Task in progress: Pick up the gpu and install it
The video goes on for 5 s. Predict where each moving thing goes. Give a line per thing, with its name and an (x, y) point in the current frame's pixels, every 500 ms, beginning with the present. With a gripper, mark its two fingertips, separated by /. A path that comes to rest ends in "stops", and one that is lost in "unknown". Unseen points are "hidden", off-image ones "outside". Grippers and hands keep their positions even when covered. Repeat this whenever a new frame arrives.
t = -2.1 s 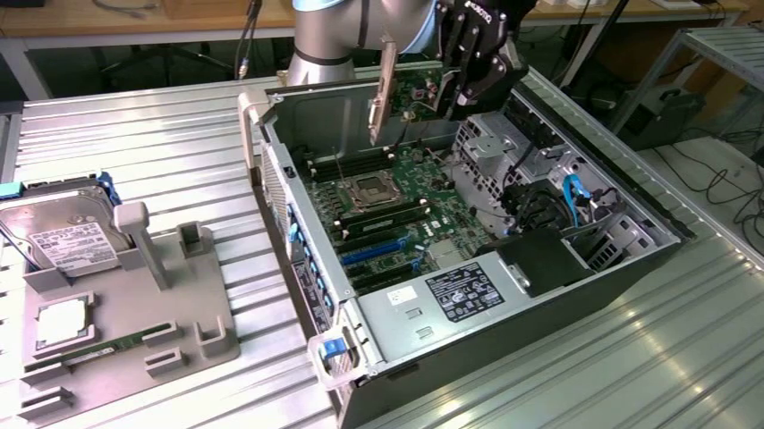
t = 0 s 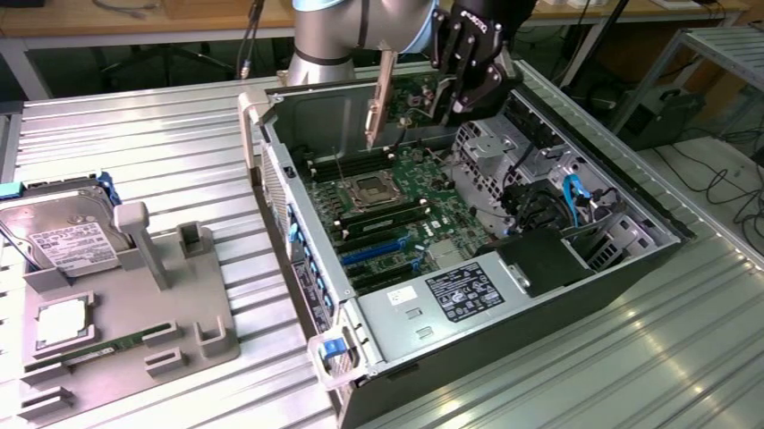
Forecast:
green graphics card: (439, 98) (436, 104) (432, 111) (429, 117) (425, 124) (422, 130) (418, 137) (415, 143) (412, 149) (406, 157) (402, 163)
gripper: (442, 112)/(449, 122) (440, 118)/(447, 128) (437, 124)/(444, 134) (432, 130)/(439, 140) (428, 135)/(435, 145) (427, 140)/(434, 150) (424, 145)/(431, 155) (420, 152)/(427, 162) (420, 156)/(427, 166) (413, 161)/(420, 171) (411, 167)/(418, 177)

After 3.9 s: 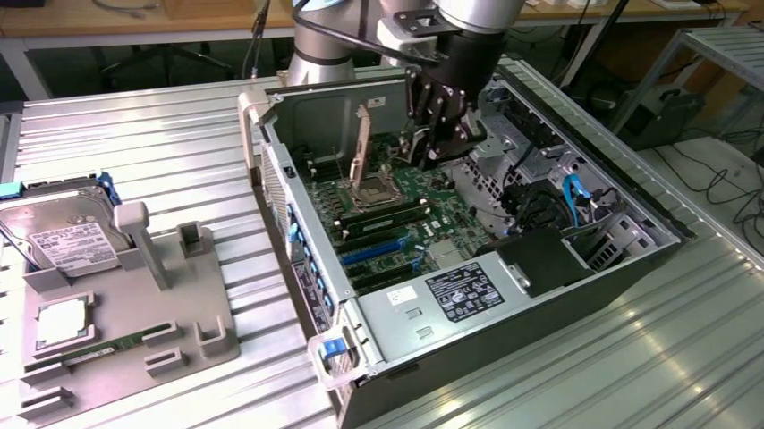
green graphics card: (413, 148) (407, 155) (403, 162) (400, 168) (397, 174) (393, 179) (390, 185) (387, 193) (385, 200) (383, 206) (381, 211)
gripper: (419, 155)/(426, 165) (415, 159)/(422, 169) (411, 166)/(418, 176) (410, 172)/(417, 182) (407, 177)/(413, 187) (403, 182)/(410, 192) (399, 189)/(405, 199) (395, 194)/(401, 205) (396, 204)/(402, 215) (393, 211)/(399, 221) (389, 216)/(395, 227)

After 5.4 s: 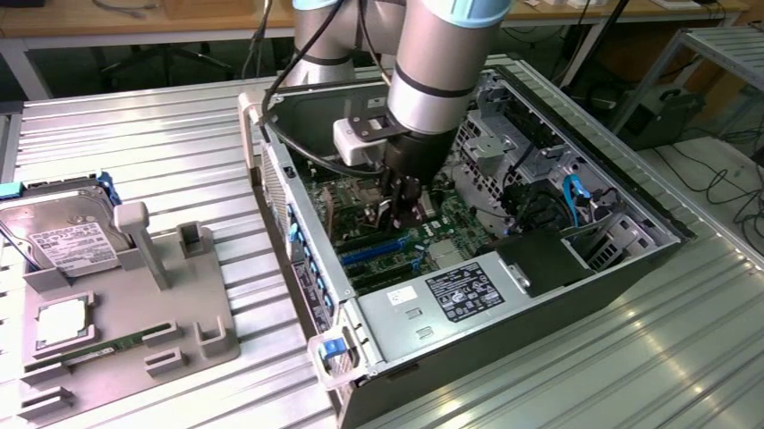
green graphics card: (380, 216) (377, 223) (375, 227) (374, 231) (374, 233) (374, 234) (374, 236) (374, 237) stops
gripper: (388, 220)/(394, 230) (384, 227)/(390, 237) (382, 230)/(388, 240) (380, 233)/(385, 243) (378, 235)/(383, 246) (376, 238)/(382, 248) (376, 240)/(381, 250) stops

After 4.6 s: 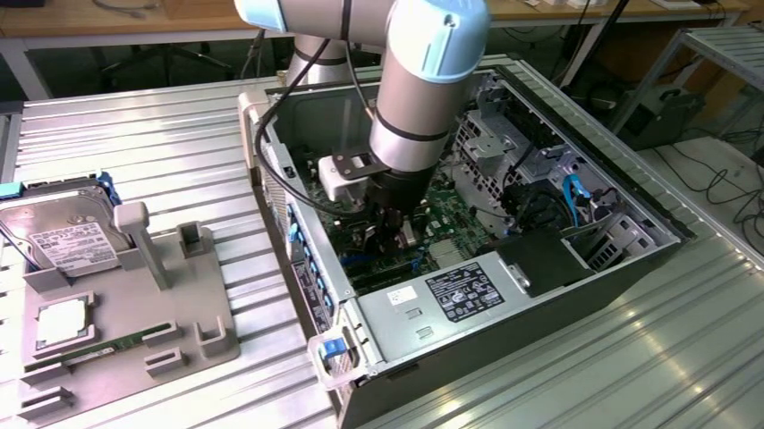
gripper: (375, 242)/(380, 252) (374, 245)/(380, 256) (374, 246)/(379, 256) (373, 248)/(379, 258) (373, 248)/(379, 259) (373, 248)/(379, 259) (373, 243)/(381, 258) (375, 233)/(383, 248) (378, 223)/(386, 238) (380, 213)/(389, 228) (383, 217)/(386, 224)

